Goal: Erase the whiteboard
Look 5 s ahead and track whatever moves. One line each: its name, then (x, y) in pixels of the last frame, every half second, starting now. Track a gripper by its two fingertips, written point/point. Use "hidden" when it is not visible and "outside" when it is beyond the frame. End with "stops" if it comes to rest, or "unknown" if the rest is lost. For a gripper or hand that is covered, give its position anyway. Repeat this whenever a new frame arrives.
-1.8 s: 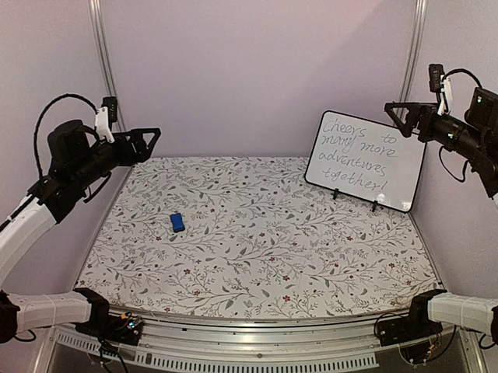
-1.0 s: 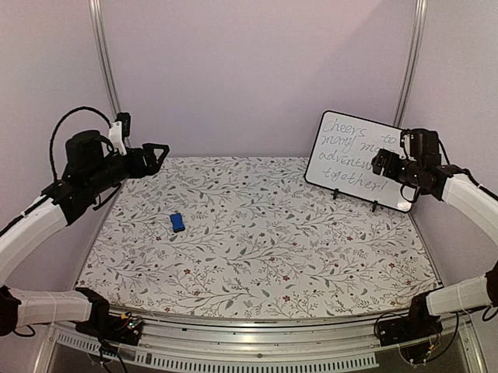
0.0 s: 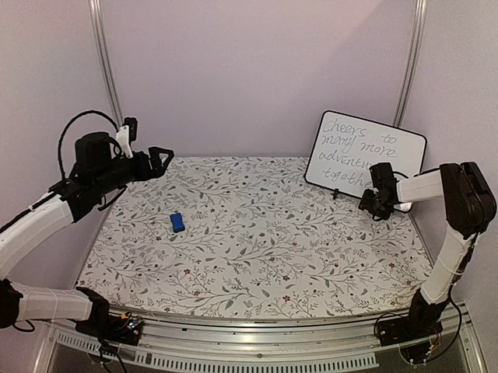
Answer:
whiteboard with black frame: (366, 160) (366, 159) (368, 159) (360, 161) (343, 165) (325, 170) (308, 175) stops
robot's left gripper: (151, 158)/(173, 154) (153, 159)/(175, 156) (153, 159)/(175, 156) (153, 160)/(175, 156) (148, 162)/(171, 156) (148, 198)/(173, 186) (156, 219)/(179, 209) (167, 220)/(186, 214) (171, 220)/(185, 216) (173, 220)/(185, 217) (175, 217)/(182, 215)
robot's right gripper: (366, 203)/(381, 210) (369, 199)/(381, 205) (374, 200)/(379, 202) (367, 201)/(369, 202) (334, 211)/(337, 212) (324, 219)/(327, 219) (305, 224)/(323, 225) (308, 208)/(328, 211) stops

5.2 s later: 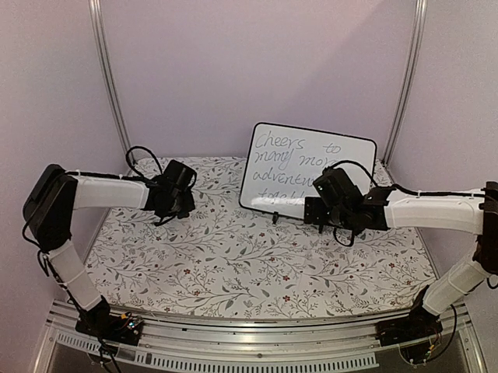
whiteboard with black frame: (308, 175) (308, 175) (308, 175) (307, 175) (305, 178) (303, 180) stops
blue eraser: (183, 209) (194, 168) (198, 162) (198, 164) (200, 159) (201, 151) (203, 144) (207, 142) (208, 147) stops
robot's left gripper: (179, 206)/(186, 204) (190, 157)/(198, 156) (195, 155)/(202, 157) (197, 158)/(203, 160) (197, 158)/(203, 160) (190, 143)/(196, 144) (201, 138)/(206, 139) (208, 134)/(213, 136) (210, 140)/(214, 142) (208, 142)/(212, 146) (209, 143)/(213, 146)
robot's right gripper: (306, 207)/(333, 209) (347, 164)/(372, 171) (370, 148)/(391, 157) (361, 163)/(374, 168) (350, 178)/(359, 179) (341, 188)/(361, 191) (347, 186)/(371, 191) (349, 139)/(376, 144) (341, 140)/(362, 145) (328, 145)/(341, 148) (326, 153)/(333, 155)

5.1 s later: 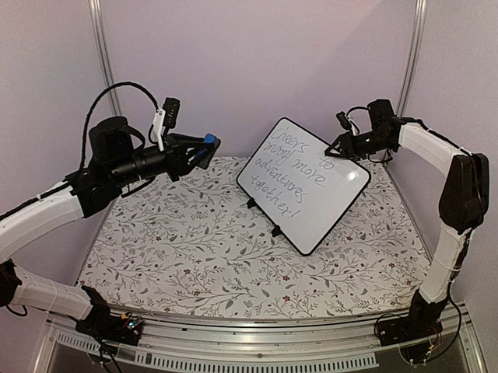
whiteboard with black frame: (301, 183) (298, 183) (290, 194) (278, 212) (273, 214) stops
blue eraser: (208, 151) (208, 153) (207, 154) (206, 155) (208, 155) (225, 148) (224, 132) (228, 142) (229, 145) (229, 147) (227, 152)
robot's left gripper: (209, 143)/(213, 147) (209, 146)/(213, 149) (208, 149)/(213, 151) (207, 149)/(212, 151) (208, 149)/(213, 150) (233, 142)/(238, 144) (225, 131)/(230, 133) (229, 138)/(233, 139) (230, 140)/(235, 142) (230, 141)/(235, 143) (227, 146)/(231, 148)
robot's right gripper: (326, 153)/(332, 155) (325, 153)/(325, 153) (323, 154)/(323, 155) (307, 173)/(307, 173) (302, 179)/(304, 181) (300, 176)/(309, 182) (317, 175)/(330, 177) (338, 194)/(348, 195) (332, 187)/(337, 188) (326, 192)/(326, 192) (324, 186)/(324, 186)

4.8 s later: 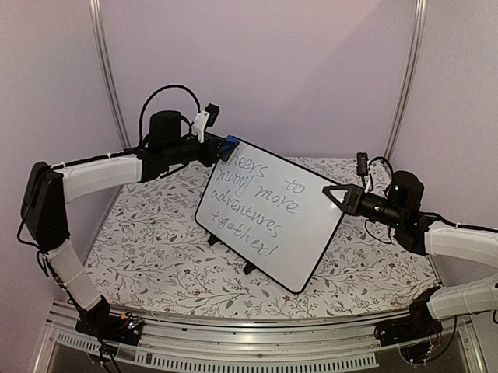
blue eraser: (228, 148) (225, 154) (223, 157) (221, 159) (220, 162) (217, 166) (214, 174) (210, 181) (212, 163) (211, 171) (217, 161)
robot's left gripper: (228, 143)/(232, 145) (223, 150)/(228, 153) (221, 152)/(226, 154) (220, 161)/(225, 162) (217, 166)/(222, 168) (219, 141)/(224, 142) (219, 152)/(224, 153) (209, 177)/(214, 177) (209, 160)/(214, 160) (208, 172)/(213, 172) (216, 151)/(221, 151)

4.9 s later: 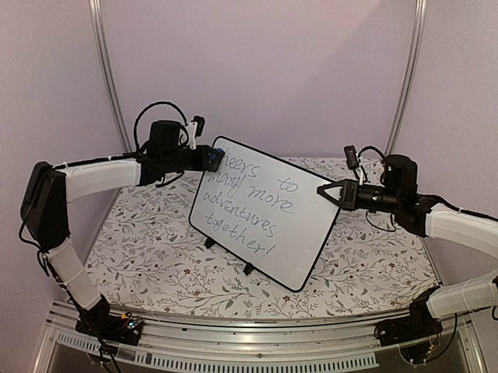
blue eraser: (216, 159) (220, 171) (220, 173) (221, 176) (224, 175) (229, 172) (231, 172) (233, 170) (238, 163) stops
robot's left gripper: (215, 156)/(220, 156) (219, 167)/(224, 167) (224, 152)/(230, 152) (218, 173)/(223, 173) (226, 163)/(232, 163) (225, 177)/(231, 178) (232, 159)/(237, 160) (230, 174)/(235, 175) (237, 157)/(242, 157) (234, 174)/(239, 175) (239, 159)/(244, 160)

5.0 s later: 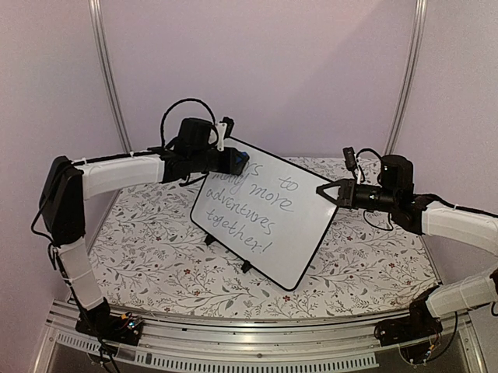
blue eraser: (240, 163) (243, 162) (243, 170) (241, 180) (249, 164) (251, 172) (253, 170) (255, 168) (256, 167) (255, 170) (253, 176)
robot's left gripper: (239, 159)/(244, 160) (237, 172)/(242, 173) (244, 160)/(249, 161) (239, 178)/(244, 178) (247, 162)/(252, 162) (248, 171)/(253, 172) (249, 172)/(254, 173) (252, 170)/(257, 171) (247, 177)/(253, 178) (251, 171)/(257, 172) (251, 171)/(257, 171)

